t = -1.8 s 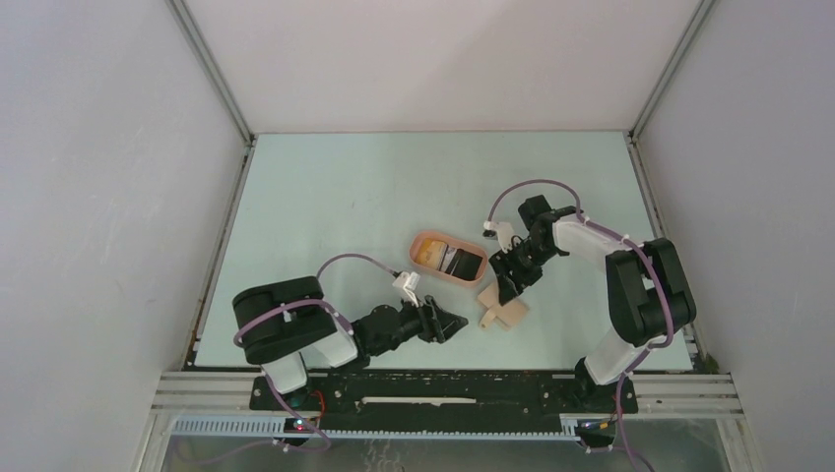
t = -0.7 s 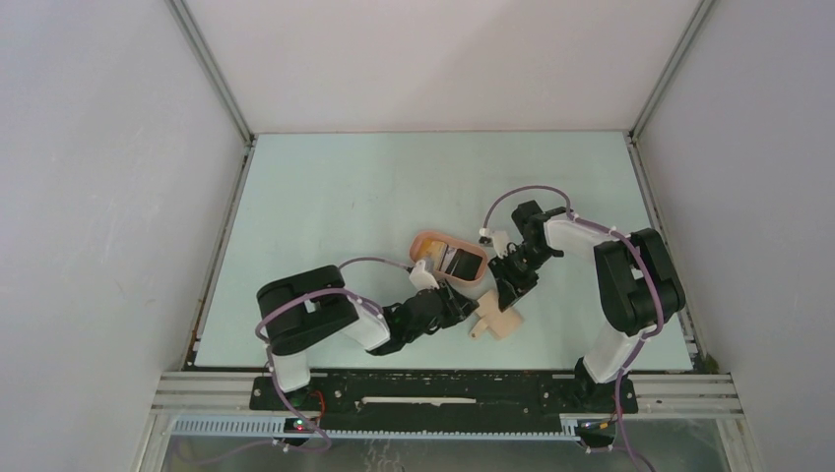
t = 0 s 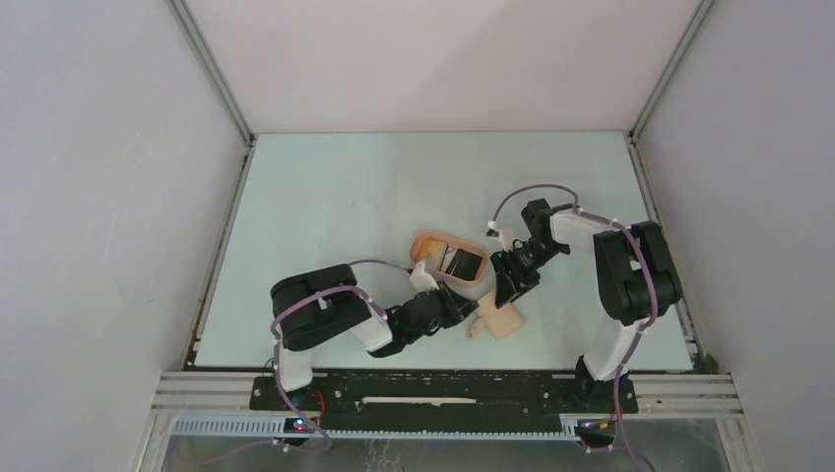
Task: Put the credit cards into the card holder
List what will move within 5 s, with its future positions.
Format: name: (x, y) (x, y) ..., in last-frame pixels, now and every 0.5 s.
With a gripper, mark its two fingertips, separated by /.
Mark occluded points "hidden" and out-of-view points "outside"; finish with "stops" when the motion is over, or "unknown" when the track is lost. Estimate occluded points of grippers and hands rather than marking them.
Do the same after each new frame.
tan card holder: (498, 316) (497, 313) (536, 279) (561, 258) hidden (531, 291) stops
robot's left gripper: (474, 304)/(476, 304) (471, 307)/(474, 306) (449, 292)/(459, 294) (395, 267)/(425, 281) (389, 271)/(420, 285) (390, 272)/(420, 287) (418, 271)/(445, 293) (505, 236)/(516, 251) (514, 273)/(519, 280) stops
robot's right gripper: (497, 305)/(507, 301) (497, 306)/(498, 306) (518, 280)/(518, 280) (563, 248)/(563, 248) (546, 264)/(546, 264) (521, 302)/(529, 283) (519, 275)/(534, 253) (543, 254)/(552, 250) (547, 257)/(552, 255) stops

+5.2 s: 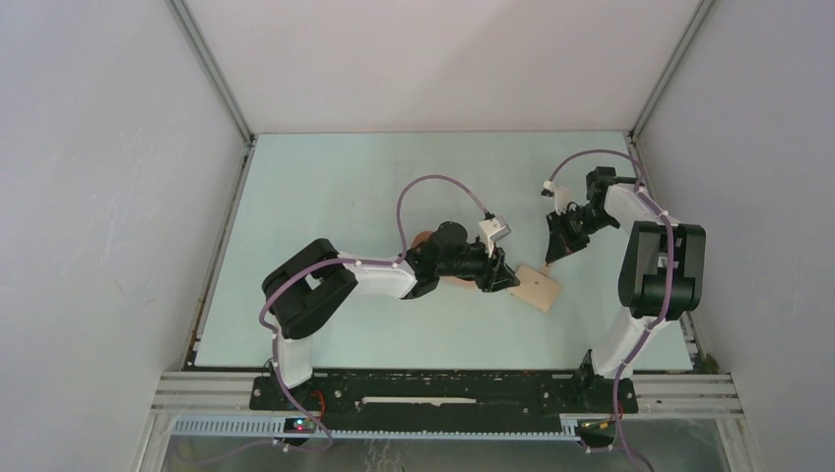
robot's right gripper: (547, 261)/(548, 260) (548, 263)/(548, 263) (546, 264)/(546, 264) (542, 270)/(542, 270) (539, 277)/(539, 277) (535, 279)/(535, 279) (535, 283)/(535, 283) (535, 285)/(535, 285) (534, 287)/(534, 287) (534, 290)/(534, 290) (533, 277)/(542, 268)

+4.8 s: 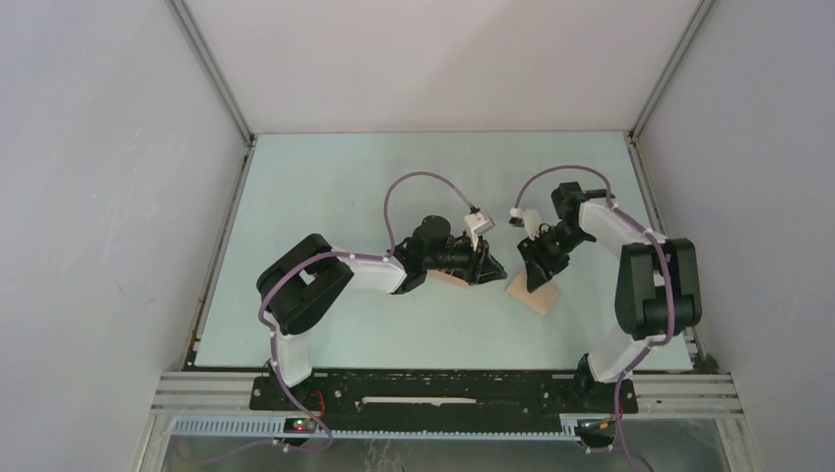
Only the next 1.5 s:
robot's left gripper: (503, 270)/(506, 274) (489, 265)/(495, 273) (399, 234)/(431, 253) (341, 242)/(375, 255)
robot's right gripper: (530, 289)/(538, 283) (544, 261)/(559, 246) (573, 229)/(611, 214) (573, 222)/(611, 212)

